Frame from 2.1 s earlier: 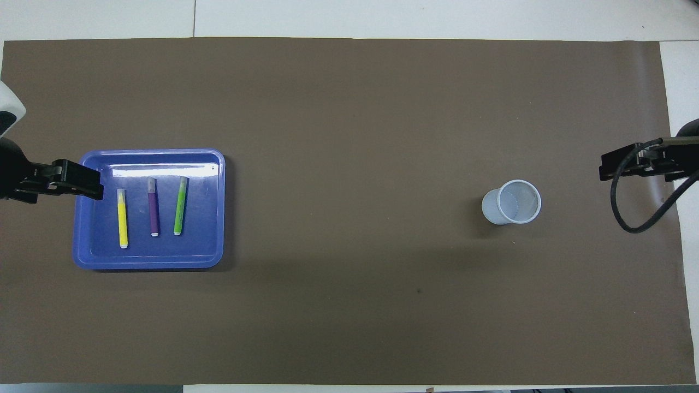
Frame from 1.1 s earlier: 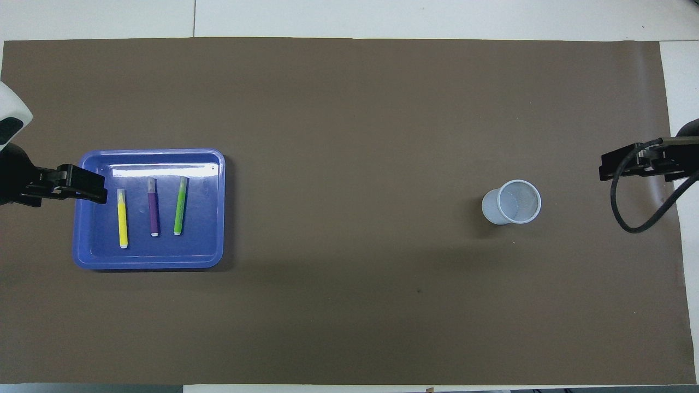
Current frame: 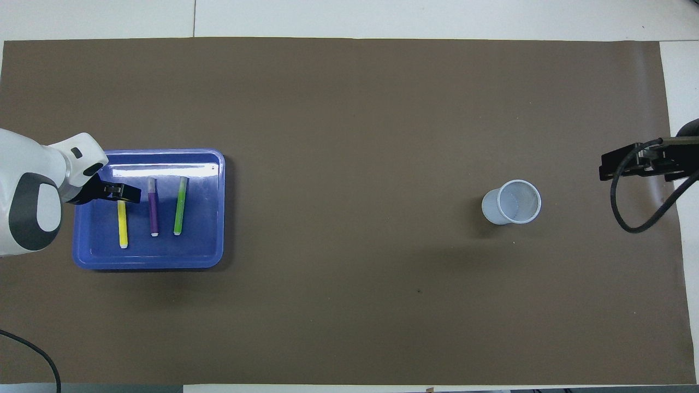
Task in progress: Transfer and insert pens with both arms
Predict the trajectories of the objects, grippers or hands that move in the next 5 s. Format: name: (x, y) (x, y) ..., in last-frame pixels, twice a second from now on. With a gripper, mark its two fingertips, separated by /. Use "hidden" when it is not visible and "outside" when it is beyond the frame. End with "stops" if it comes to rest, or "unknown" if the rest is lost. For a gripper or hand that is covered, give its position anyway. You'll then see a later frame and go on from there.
yellow pen: (122, 218) (122, 218) (122, 218) (122, 218) (122, 218) (120, 216) (108, 204) (157, 200) (219, 203) (255, 194) (282, 197)
robot's left gripper: (136, 199)/(97, 195) (130, 204)/(96, 202) (134, 207)/(105, 206) (131, 208)/(110, 208) (124, 208)/(118, 208) (120, 204)/(114, 204) (109, 191)/(102, 192) (168, 181)/(160, 185) (217, 191)/(213, 200) (245, 186)/(244, 196) (275, 196)/(275, 205)
robot's right gripper: (666, 174)/(604, 174) (666, 174)/(604, 174) (666, 174)/(604, 174) (667, 174)/(605, 174) (667, 174)/(605, 174) (666, 178)/(605, 178) (663, 181)/(602, 181) (613, 181)/(559, 177) (499, 173)/(456, 152) (395, 176)/(350, 148) (345, 190)/(298, 164)

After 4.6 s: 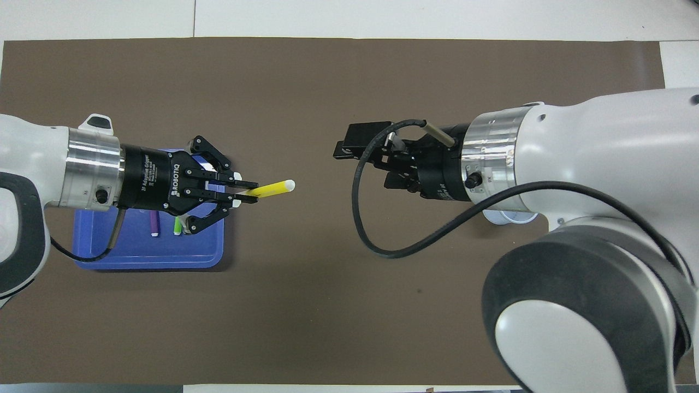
yellow pen: (265, 191) (288, 199) (291, 201) (290, 200) (289, 200) (288, 200) (290, 199) (321, 191) (400, 180) (495, 174) (533, 181)
robot's left gripper: (258, 187)/(258, 197) (276, 197)/(276, 206) (277, 197)/(277, 207) (276, 197)/(277, 206) (276, 196)/(276, 206) (276, 196)/(276, 206) (276, 197)/(277, 204) (272, 183)/(274, 219) (252, 168)/(251, 226) (233, 173)/(220, 224) (180, 180)/(155, 216)
robot's right gripper: (381, 182)/(334, 154) (340, 196)/(291, 173) (336, 211)/(286, 194) (337, 201)/(287, 184) (334, 199)/(288, 183) (314, 200)/(291, 193) (311, 196)/(301, 194) (341, 183)/(331, 181) (427, 173)/(418, 174) (510, 168)/(502, 172) (553, 178)/(545, 182)

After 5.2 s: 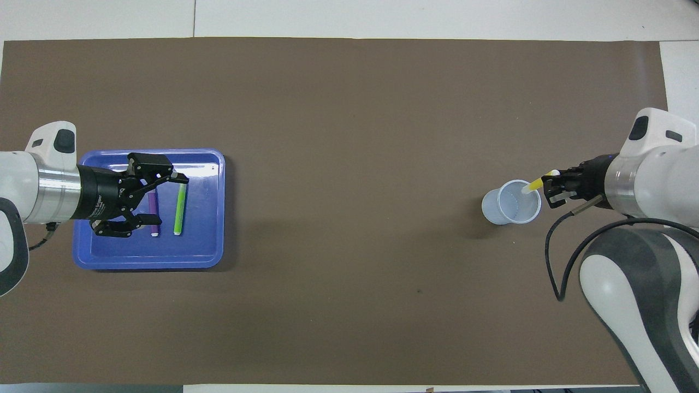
yellow pen: (541, 182) (535, 189) (526, 190) (523, 190) (522, 194) (522, 194) (507, 203) stops
purple pen: (153, 207) (153, 207) (153, 207) (153, 207) (153, 207) (150, 207) (147, 207) (143, 205) (156, 202) (184, 200) (221, 194)
robot's left gripper: (171, 190)/(139, 216) (162, 195)/(124, 200) (170, 195)/(136, 195) (161, 197)/(130, 195) (160, 201)/(132, 200) (151, 201)/(145, 201) (151, 201)/(144, 201) (140, 197)/(133, 197) (134, 190)/(127, 192) (182, 187)/(175, 192) (219, 180)/(216, 190)
robot's right gripper: (551, 184)/(543, 188) (545, 186)/(538, 190) (537, 185)/(530, 188) (536, 186)/(529, 190) (551, 181)/(522, 195) (572, 167)/(530, 182) (601, 160)/(552, 168) (631, 148)/(574, 152) (633, 161)/(574, 164) (635, 166)/(576, 169) (618, 167)/(560, 170)

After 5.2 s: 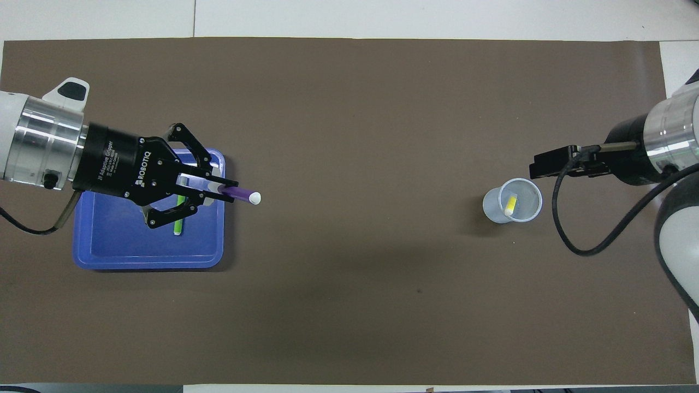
purple pen: (234, 192) (247, 197) (292, 207) (306, 204) (304, 202) (310, 204) (311, 204) (328, 197) (393, 178) (484, 171) (534, 181)
robot's left gripper: (233, 185)/(230, 196) (275, 198)/(274, 209) (288, 201)/(289, 212) (299, 199)/(301, 210) (301, 198)/(303, 209) (307, 198)/(309, 209) (307, 199)/(309, 210) (301, 186)/(309, 223) (285, 180)/(289, 240) (222, 192)/(206, 242) (185, 197)/(158, 232)
robot's right gripper: (583, 171)/(530, 172) (464, 179)/(418, 165) (391, 193)/(339, 175) (368, 202)/(314, 191) (360, 203)/(305, 197) (350, 198)/(300, 192) (329, 195)/(319, 194) (339, 190)/(328, 190) (401, 169)/(391, 169) (508, 160)/(500, 163) (551, 173)/(543, 176)

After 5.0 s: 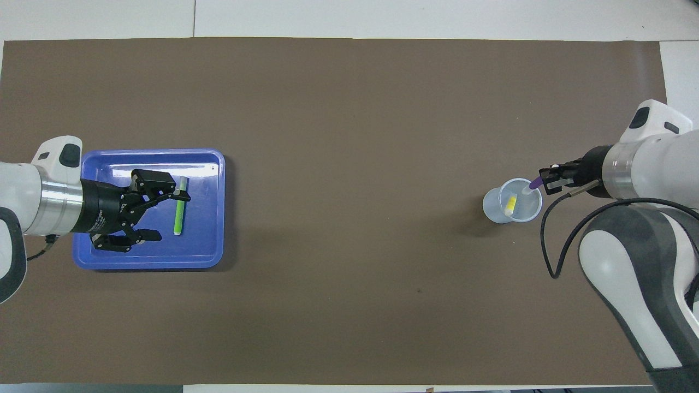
purple pen: (538, 182) (535, 197) (527, 199) (520, 193) stops
green pen: (180, 206) (180, 206) (180, 206) (180, 206) (178, 206) (177, 206) (171, 207) (162, 206) (174, 198) (214, 189) (265, 193)
robot's left gripper: (186, 199)/(157, 233) (178, 205)/(140, 217) (184, 198)/(147, 202) (194, 198)/(157, 198) (190, 201)/(163, 199) (182, 199)/(175, 199) (175, 202)/(168, 202) (164, 197)/(157, 197) (173, 186)/(166, 190) (211, 176)/(206, 184) (265, 188)/(262, 198)
robot's right gripper: (551, 175)/(543, 178) (546, 188)/(539, 191) (546, 193)/(534, 196) (567, 181)/(526, 194) (588, 172)/(543, 182) (645, 159)/(589, 167) (658, 166)/(598, 171) (653, 172)/(593, 176) (646, 174)/(586, 175) (637, 175)/(578, 175) (545, 177)/(497, 169)

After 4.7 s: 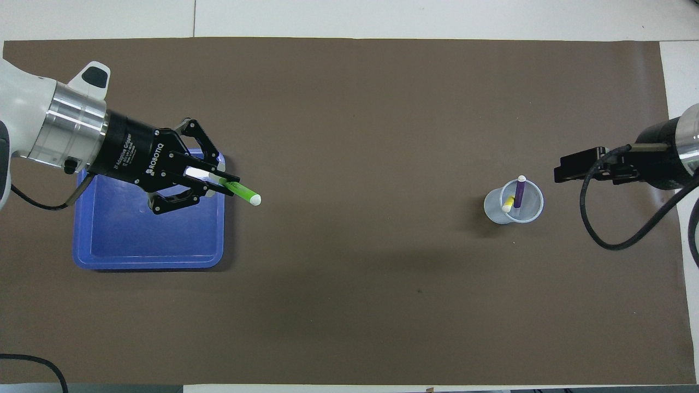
green pen: (233, 187) (288, 197) (330, 206) (335, 211) (337, 215) (336, 214) (353, 207) (404, 189) (505, 178) (529, 191) (527, 199)
robot's left gripper: (234, 179)/(230, 189) (285, 190)/(284, 201) (325, 200)/(325, 211) (334, 209)/(335, 219) (333, 208)/(334, 218) (333, 207)/(335, 217) (333, 200)/(337, 226) (321, 183)/(330, 241) (298, 172)/(308, 228) (274, 169)/(282, 223) (253, 160)/(257, 214)
robot's right gripper: (611, 178)/(556, 176) (502, 170)/(455, 154) (425, 188)/(373, 171) (393, 210)/(339, 199) (382, 210)/(332, 200) (356, 210)/(345, 208) (362, 206)/(351, 205) (436, 178)/(425, 179) (533, 165)/(523, 168) (550, 187)/(541, 189) (543, 193)/(533, 195)

